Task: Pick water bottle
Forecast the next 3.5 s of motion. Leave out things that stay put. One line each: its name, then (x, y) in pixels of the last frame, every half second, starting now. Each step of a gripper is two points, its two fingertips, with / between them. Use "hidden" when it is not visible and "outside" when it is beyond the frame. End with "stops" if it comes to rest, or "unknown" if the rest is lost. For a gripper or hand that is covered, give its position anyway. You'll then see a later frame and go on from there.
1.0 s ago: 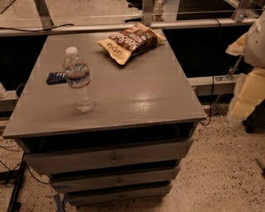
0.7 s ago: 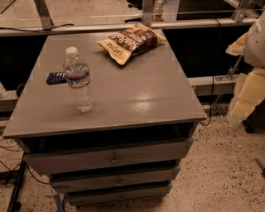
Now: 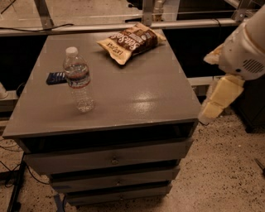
clear plastic water bottle: (79, 80) (79, 80) (79, 80) (79, 80) (79, 80) (78, 80) (80, 75) (82, 70)
robot gripper: (203, 121)/(205, 59) (163, 110)/(172, 61) (130, 104)/(141, 60) (102, 105)/(115, 60) (82, 109)/(95, 64) (68, 104)/(81, 65) (66, 90)/(76, 65) (69, 80)/(75, 65)

